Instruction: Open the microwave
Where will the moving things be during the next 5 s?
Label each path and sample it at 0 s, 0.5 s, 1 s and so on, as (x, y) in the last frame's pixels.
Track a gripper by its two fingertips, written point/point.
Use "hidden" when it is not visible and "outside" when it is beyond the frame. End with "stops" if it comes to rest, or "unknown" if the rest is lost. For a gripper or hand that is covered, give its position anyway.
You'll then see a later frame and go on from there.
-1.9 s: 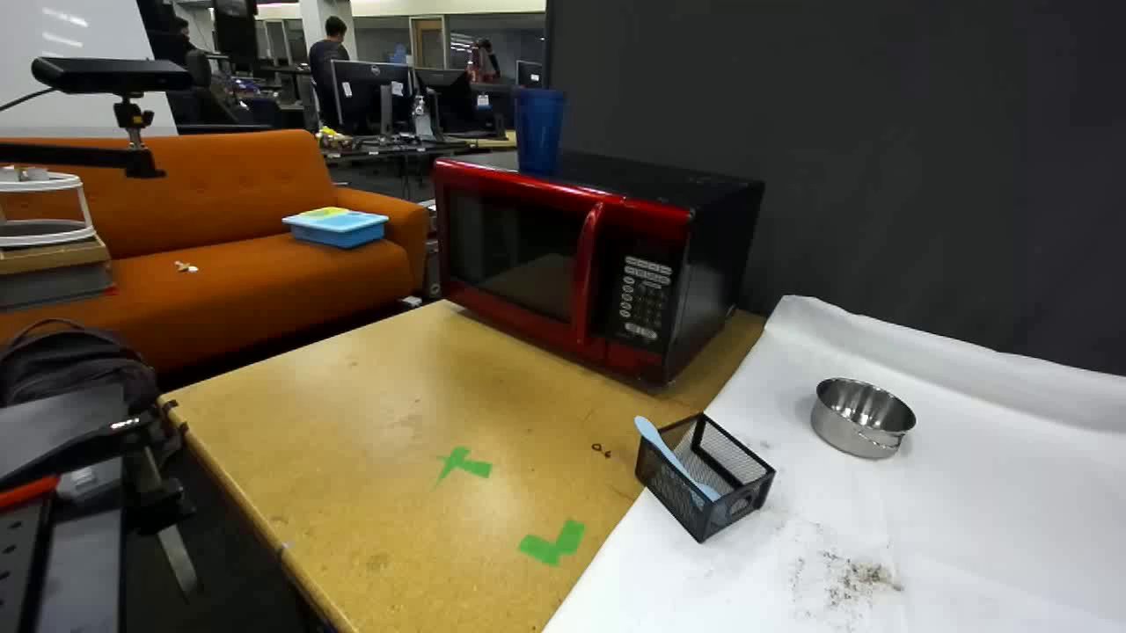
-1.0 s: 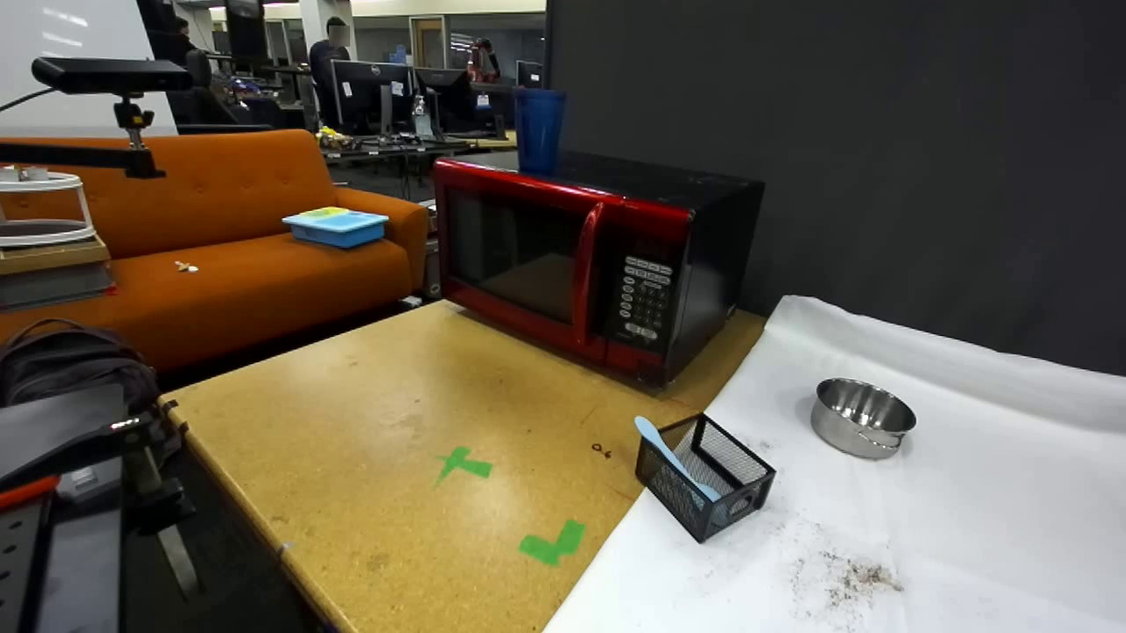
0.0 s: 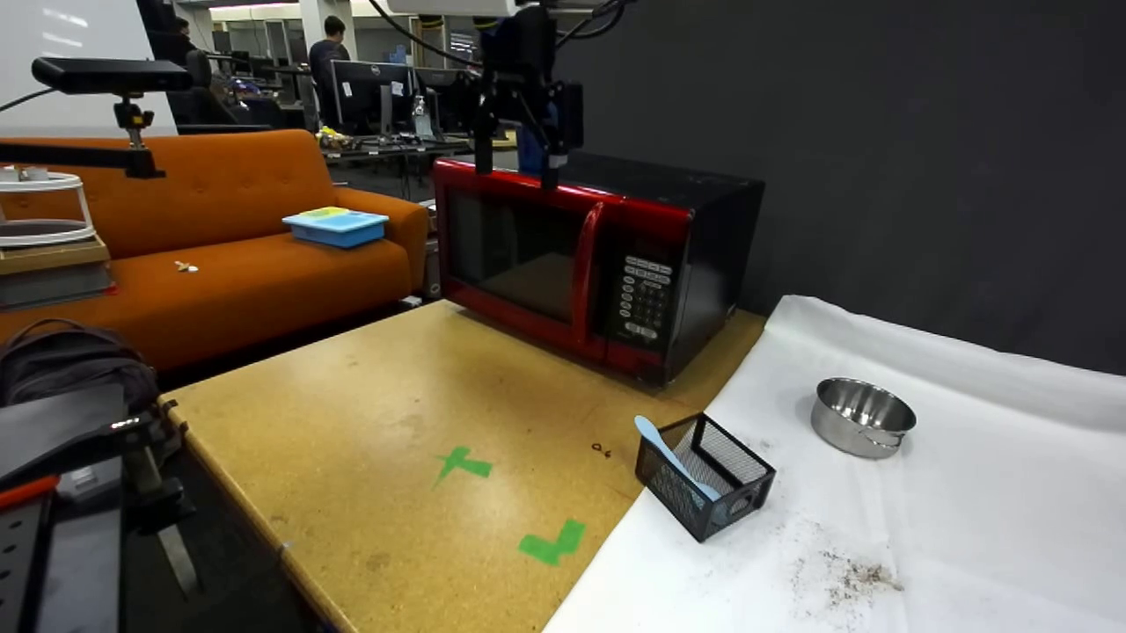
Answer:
red microwave door: (519, 257) (519, 257) (519, 257) (519, 257) (519, 257) (519, 257) (519, 257) (519, 257) (519, 257) (513, 261) (489, 271)
black robot gripper: (484, 172)/(549, 188) (492, 171)/(558, 186) (515, 172)/(581, 185) (524, 184)/(588, 195) (533, 196)/(596, 206) (543, 209)/(603, 217) (558, 228)/(601, 230) (575, 229)/(598, 231) (579, 230)/(598, 232) (556, 235)/(574, 238) (496, 246)/(518, 252)

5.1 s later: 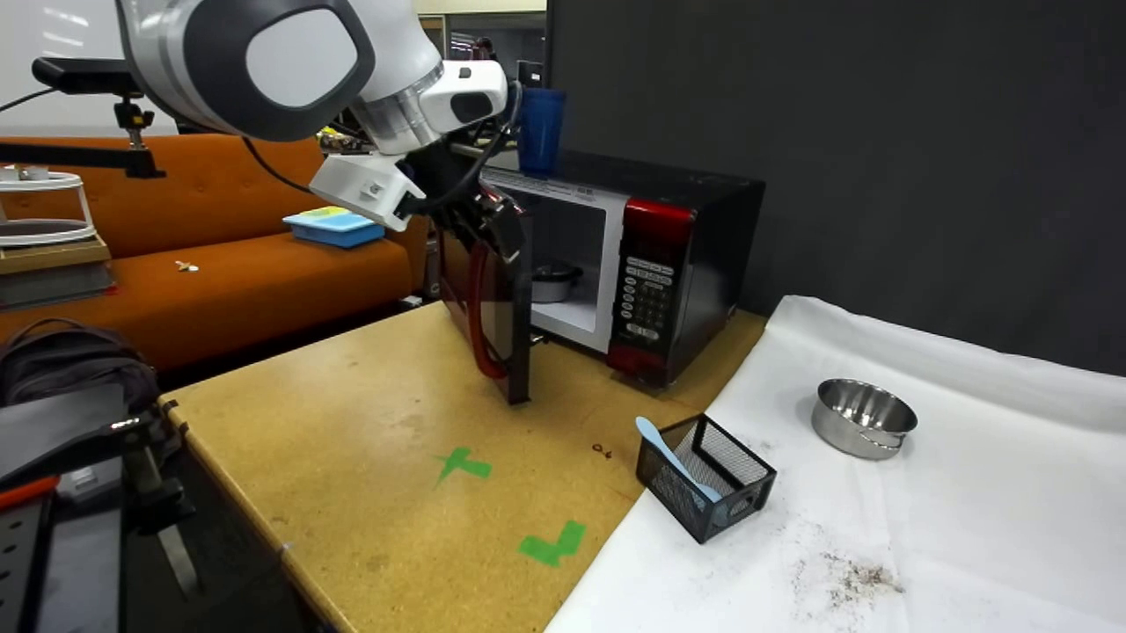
red microwave door: (480, 274) (449, 279) (430, 280) (413, 281) (405, 281) (405, 281) (405, 281) (405, 281) (393, 280) (372, 277) (351, 275)
black robot gripper: (477, 250)/(501, 257) (427, 255)/(459, 263) (396, 269)/(446, 276) (366, 285)/(436, 289) (379, 241)/(454, 249) (393, 214)/(441, 224) (397, 213)/(426, 229) (414, 218)/(402, 245) (416, 224)/(383, 255) (404, 227)/(369, 259) (392, 231)/(356, 263)

